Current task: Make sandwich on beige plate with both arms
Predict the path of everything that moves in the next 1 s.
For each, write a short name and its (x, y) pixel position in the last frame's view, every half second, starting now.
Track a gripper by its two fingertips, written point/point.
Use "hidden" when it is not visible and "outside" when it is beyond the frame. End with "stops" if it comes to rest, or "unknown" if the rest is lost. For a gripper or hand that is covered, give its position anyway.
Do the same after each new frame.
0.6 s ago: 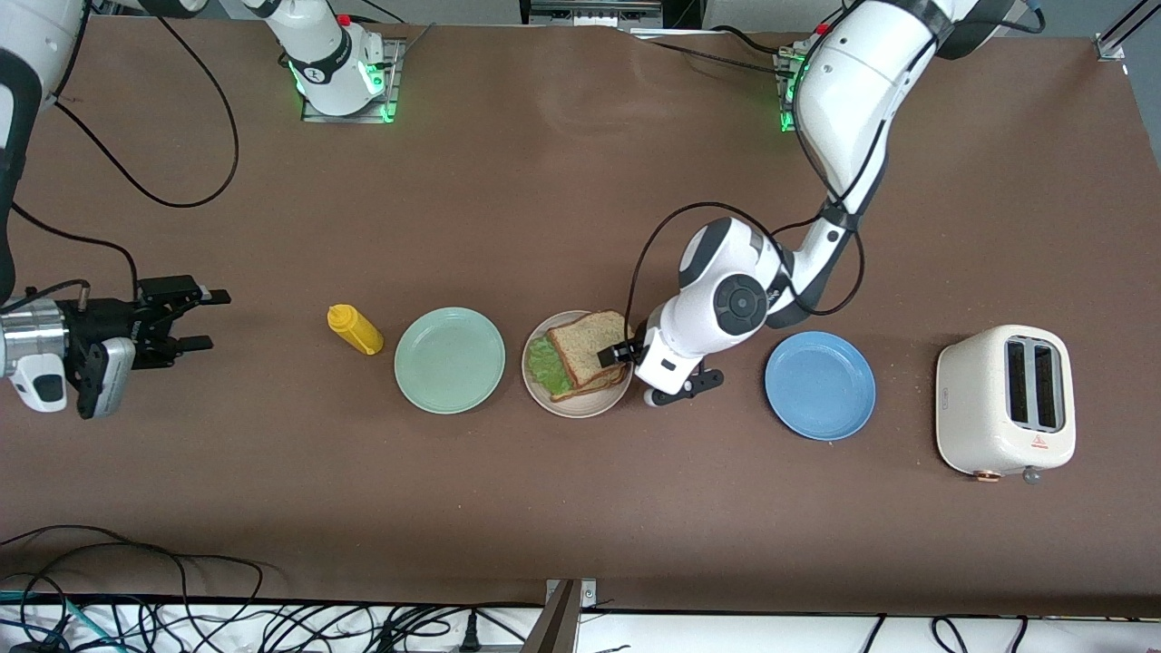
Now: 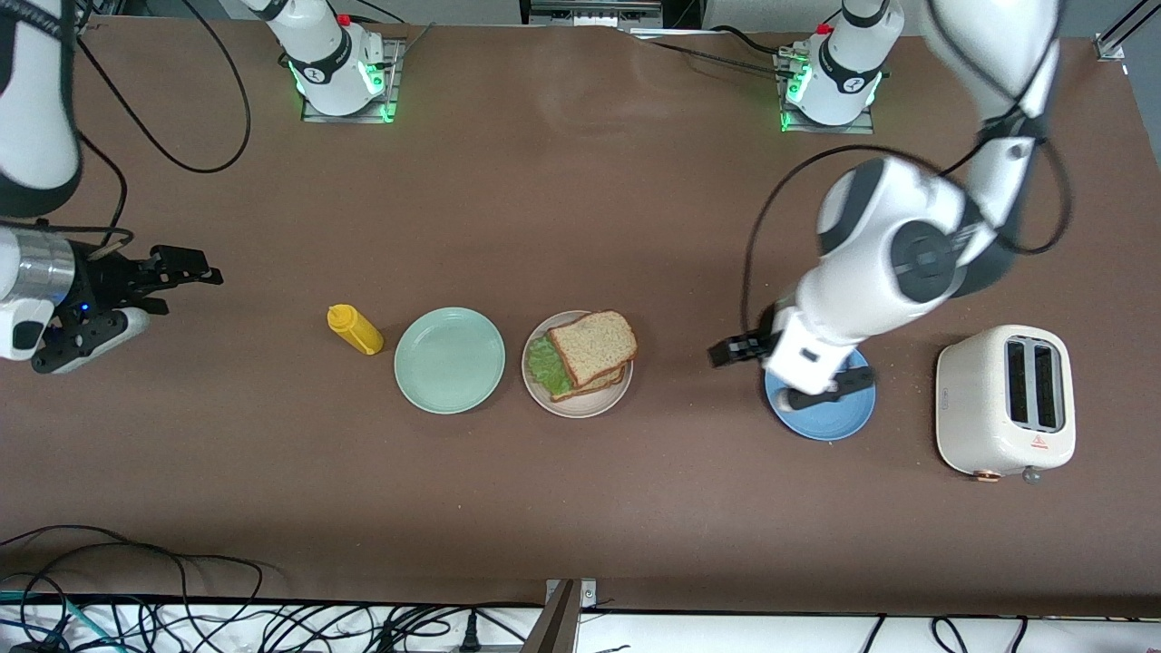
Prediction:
robot's left gripper: (715, 360)/(765, 346) (917, 354)/(980, 344) (978, 346)/(1051, 344)
robot's right gripper: (168, 306)/(218, 278) (150, 250)/(213, 231) (106, 218)/(171, 219)

